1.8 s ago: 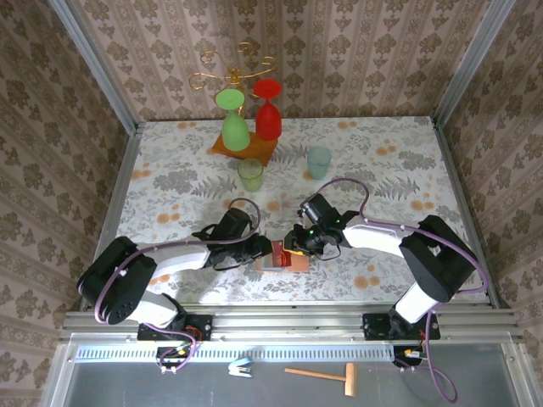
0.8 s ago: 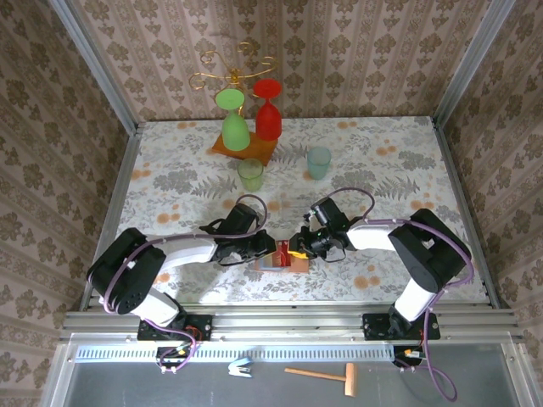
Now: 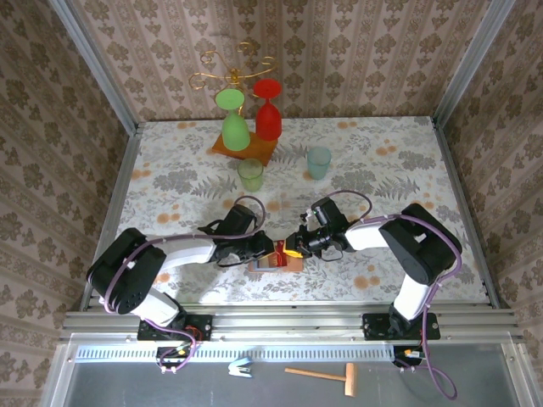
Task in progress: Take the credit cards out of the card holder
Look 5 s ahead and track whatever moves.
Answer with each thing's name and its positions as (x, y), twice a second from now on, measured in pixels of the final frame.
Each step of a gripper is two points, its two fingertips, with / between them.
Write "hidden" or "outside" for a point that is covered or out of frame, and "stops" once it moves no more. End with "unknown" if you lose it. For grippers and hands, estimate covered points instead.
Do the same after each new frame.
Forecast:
red credit card: (277, 254) (278, 254) (278, 254) (278, 254) (278, 254) (278, 254) (278, 254) (280, 253) (287, 248) (298, 232) (309, 220)
robot's left gripper: (271, 251)/(274, 250) (263, 250)/(266, 248) (263, 249)/(266, 248) (268, 249)/(271, 248) (268, 249)/(271, 248) (266, 253)/(269, 252) (266, 253)/(269, 251) (263, 252)/(265, 251) (260, 252)/(264, 250) (248, 251)/(258, 247) (248, 255)/(259, 252)
robot's right gripper: (284, 250)/(286, 251) (289, 247)/(293, 249) (278, 239)/(283, 241) (279, 249)/(284, 250) (285, 250)/(290, 252) (284, 253)/(288, 255) (284, 253)/(286, 254) (287, 252)/(287, 252) (293, 250)/(293, 250) (298, 236)/(298, 236) (314, 221)/(314, 221)

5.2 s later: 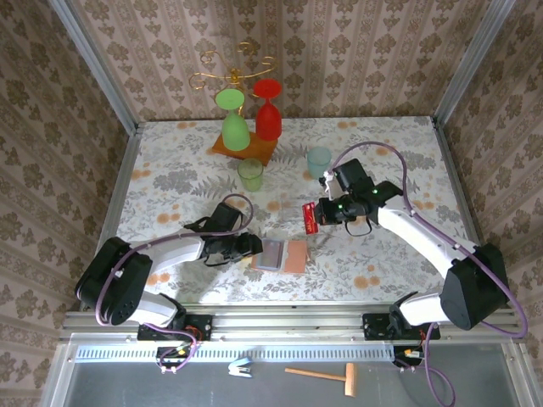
red credit card: (312, 217) (306, 208) (301, 198) (302, 203) (303, 209) stops
robot's left gripper: (252, 253)/(261, 250) (255, 255)/(264, 251) (254, 253)/(264, 249) (245, 251)/(254, 245) (239, 251)/(248, 245) (236, 254)/(246, 248) (235, 254)/(245, 248) (243, 253)/(252, 247) (253, 251)/(261, 247) (257, 255)/(266, 251) (255, 257)/(263, 252)
robot's right gripper: (316, 217)/(316, 217) (312, 206)/(312, 206) (306, 195)/(306, 195) (303, 197)/(303, 197) (306, 206)/(306, 206) (304, 209)/(305, 208) (300, 203)/(301, 198) (299, 197)/(303, 192) (291, 215)/(293, 215) (285, 232)/(286, 232) (279, 244)/(282, 245)

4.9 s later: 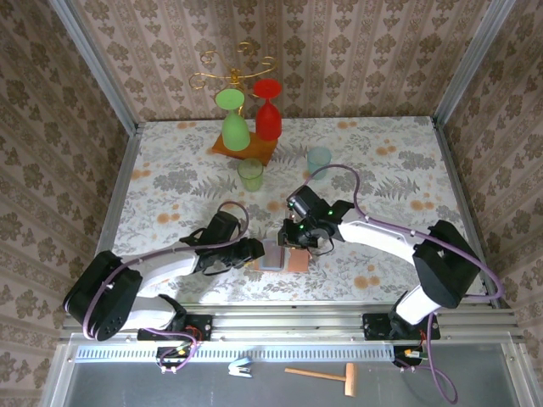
robot's left gripper: (255, 257)/(264, 253) (257, 257)/(259, 256) (256, 261)/(257, 260) (256, 261)/(257, 260) (255, 260)/(256, 259) (255, 260)/(256, 259) (258, 250)/(260, 249) (264, 250)/(268, 247) (271, 252)/(275, 249) (281, 246)/(286, 243) (290, 248)/(297, 244)
robot's right gripper: (280, 244)/(283, 244) (277, 248)/(279, 248) (276, 253)/(278, 254) (274, 255)/(277, 256) (275, 257)/(279, 258) (281, 258)/(284, 258) (283, 259)/(287, 259) (283, 259)/(286, 259) (283, 258)/(286, 259) (291, 243)/(296, 245) (310, 237)/(316, 239)

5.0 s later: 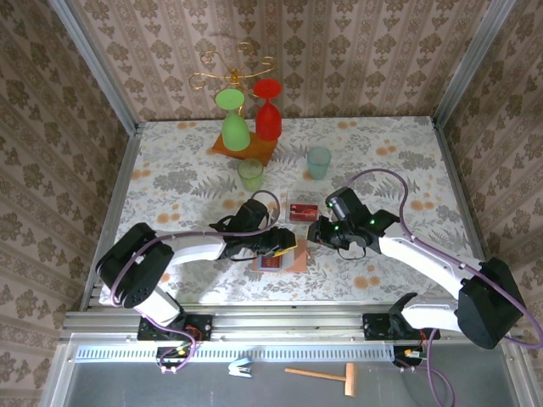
robot's left gripper: (289, 248)/(297, 244) (293, 246)/(301, 242) (288, 244)/(297, 240) (270, 245)/(277, 240) (265, 249)/(269, 246) (261, 253)/(265, 251) (259, 256)/(262, 254) (258, 257)/(261, 255) (258, 257)/(261, 255) (258, 257)/(261, 255) (260, 251)/(263, 250)
robot's right gripper: (310, 236)/(316, 238) (312, 242)/(318, 244) (306, 244)/(312, 246) (290, 242)/(295, 243) (279, 248)/(283, 249) (275, 249)/(278, 250) (273, 250)/(278, 251) (273, 251)/(279, 252) (275, 252)/(281, 253) stops

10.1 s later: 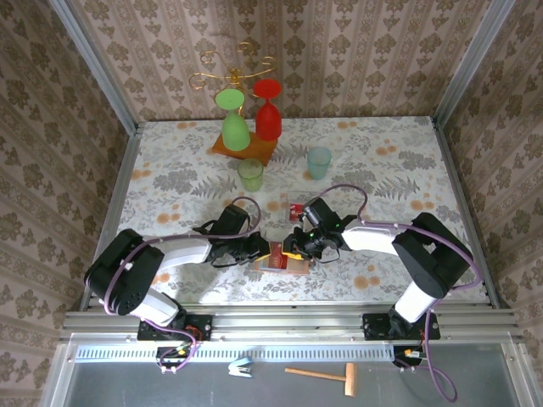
red credit card: (278, 255) (278, 255) (279, 255) (284, 255) (293, 252) (301, 238) (310, 223) (316, 212) (311, 209) (305, 202) (305, 202)
robot's left gripper: (268, 253)/(270, 252) (268, 253)/(270, 252) (268, 254)/(270, 253) (267, 254)/(269, 253) (266, 256)/(268, 255) (264, 254)/(268, 251) (254, 255)/(265, 251) (256, 258)/(266, 254) (257, 257)/(267, 253) (246, 250)/(256, 245) (235, 252)/(245, 246)
robot's right gripper: (284, 251)/(289, 253) (284, 254)/(287, 256) (285, 253)/(286, 254) (291, 253)/(292, 254) (298, 253)/(298, 253) (302, 234)/(302, 234) (314, 220)/(314, 220) (319, 211)/(319, 211) (314, 206)/(314, 206) (308, 197)/(308, 197) (306, 195)/(306, 195)

